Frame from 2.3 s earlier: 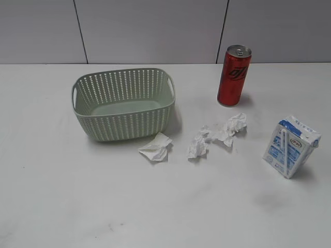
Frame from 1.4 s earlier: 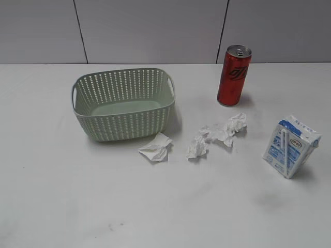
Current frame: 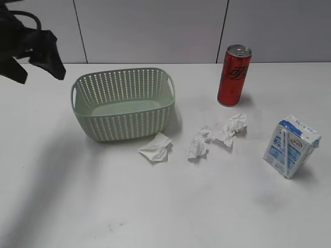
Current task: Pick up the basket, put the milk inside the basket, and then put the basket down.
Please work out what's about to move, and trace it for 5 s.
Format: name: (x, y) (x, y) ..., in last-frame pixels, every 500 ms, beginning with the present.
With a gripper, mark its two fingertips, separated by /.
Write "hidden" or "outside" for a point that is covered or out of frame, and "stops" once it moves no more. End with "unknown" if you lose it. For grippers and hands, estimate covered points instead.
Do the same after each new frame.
green plastic basket: (124, 104) (124, 104) (121, 97) (116, 87) (112, 78) (110, 78) (108, 82) (106, 85) (104, 88) stops
folded white tissue: (156, 148) (156, 148) (153, 157) (149, 168) (145, 179) (144, 181) stops
robot's left gripper: (29, 81)/(64, 77) (67, 104)/(91, 98) (82, 108)/(84, 108) (82, 105)/(82, 105) (68, 75)/(68, 75) (66, 79)/(66, 79) (65, 80)/(65, 80) (61, 83)/(61, 83) (59, 86)/(59, 86) stops
robot's right gripper: outside outside outside outside outside outside outside outside (304, 109)/outside (280, 136)/(306, 124) (278, 154)/(294, 146)

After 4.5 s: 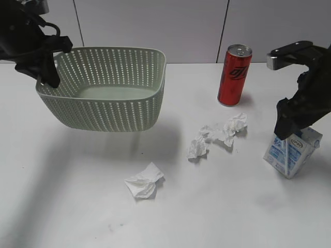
green plastic basket: (104, 89) (104, 89) (103, 89) (103, 90) (103, 91) (101, 92) (100, 94) (99, 95) (99, 94) (108, 87) (120, 91)
blue and white milk carton: (292, 147) (292, 147) (289, 122) (257, 61) (207, 33) (176, 54) (145, 76) (127, 87) (126, 86) (132, 77) (142, 81)
robot's left gripper: (59, 86)/(59, 86) (59, 87)/(59, 87) (59, 87)/(59, 87) (59, 87)/(59, 87) (59, 87)/(59, 87) (58, 87)/(58, 87) (55, 87)/(55, 87) (55, 87)/(55, 87) (55, 87)/(55, 87) (61, 82)/(61, 82) (79, 93)/(79, 93)
robot's right gripper: (279, 137)/(305, 125) (278, 154)/(294, 147) (284, 147)/(295, 141) (252, 67)/(265, 64) (164, 16)/(178, 13) (122, 78)/(135, 72) (113, 89)/(129, 82) (102, 84)/(127, 75) (158, 5)/outside (262, 35)/(292, 32) (288, 130)/(320, 123)

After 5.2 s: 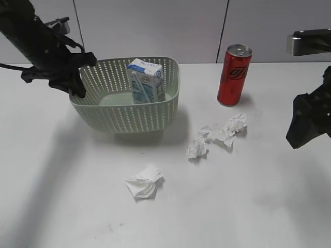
green plastic basket: (126, 95) (138, 105) (142, 107) stops
blue and white milk carton: (147, 85) (158, 95) (160, 99) stops
robot's left gripper: (86, 95)/(86, 95) (100, 109)/(100, 109) (90, 109)/(113, 102) (42, 77)/(75, 78) outside/(4, 29) outside outside stops
robot's right gripper: (292, 143)/(325, 136) (292, 139)/(324, 133) (290, 136)/(323, 130) (290, 136)/(322, 130) (315, 116)/outside outside outside outside outside outside outside

